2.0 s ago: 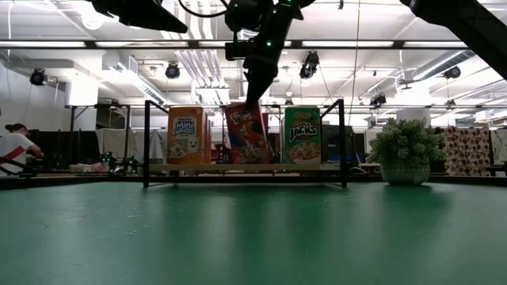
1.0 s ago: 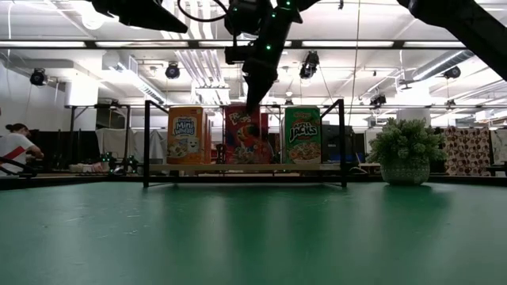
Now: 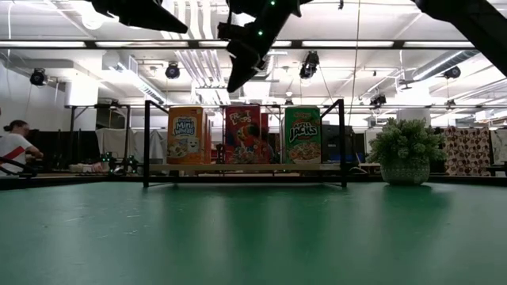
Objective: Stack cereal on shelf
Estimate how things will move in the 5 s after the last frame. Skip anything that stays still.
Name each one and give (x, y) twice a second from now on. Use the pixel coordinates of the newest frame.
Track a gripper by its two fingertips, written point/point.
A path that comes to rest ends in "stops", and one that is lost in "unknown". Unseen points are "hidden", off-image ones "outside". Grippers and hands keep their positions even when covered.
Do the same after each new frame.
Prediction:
robot's right gripper: (229, 94)/(231, 94) (233, 109)/(233, 109) (237, 111)/(237, 111) (239, 111)/(239, 111) (236, 100)/(236, 100) (241, 94)/(241, 94) (245, 107)/(245, 107) (244, 118)/(244, 118) (247, 121)/(247, 121) (248, 115)/(248, 115) (242, 91)/(242, 91)

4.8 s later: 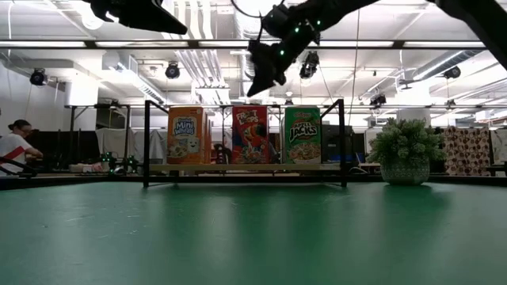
robot's right gripper: (247, 98)/(247, 98) (241, 94)/(241, 94) (250, 112)/(250, 112) (250, 109)/(250, 109) (248, 106)/(248, 106) (255, 90)/(255, 90) (267, 108)/(267, 108) (264, 108)/(264, 108) (269, 116)/(269, 116) (267, 114)/(267, 114) (255, 81)/(255, 81)

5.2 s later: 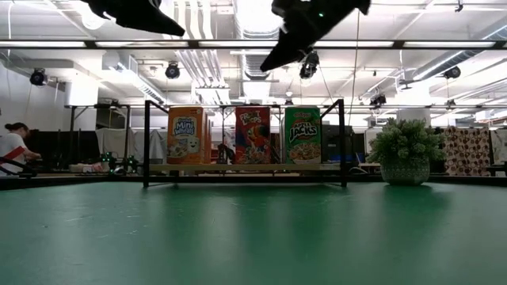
robot's left gripper: (183, 32)/(183, 32) (204, 17)/(204, 17) (225, 43)/(225, 43) (243, 83)/(243, 83) (249, 110)/(249, 110) (244, 113)/(244, 113) (245, 118)/(245, 118) (244, 117)/(244, 117) (239, 96)/(239, 96) (219, 61)/(219, 61) (202, 50)/(202, 50)
robot's right gripper: (261, 72)/(261, 72) (283, 67)/(283, 67) (294, 68)/(294, 68) (295, 71)/(295, 71) (297, 74)/(297, 74) (297, 74)/(297, 74) (297, 74)/(297, 74) (297, 74)/(297, 74) (291, 74)/(291, 74) (271, 96)/(271, 96) (266, 113)/(266, 113)

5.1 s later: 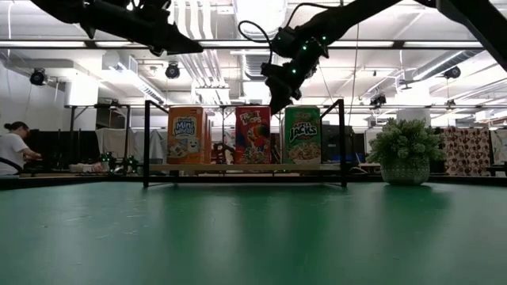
robot's left gripper: (202, 50)/(202, 50) (203, 51)/(203, 51) (203, 50)/(203, 50) (203, 50)/(203, 50) (196, 44)/(196, 44) (150, 9)/(150, 9) (127, 20)/(127, 20) (117, 44)/(117, 44) (132, 77)/(132, 77) stops
robot's right gripper: (267, 117)/(267, 117) (267, 119)/(267, 119) (266, 119)/(266, 119) (265, 118)/(265, 118) (264, 89)/(264, 89) (300, 51)/(300, 51) (366, 16)/(366, 16) (402, 25)/(402, 25) (400, 54)/(400, 54) stops

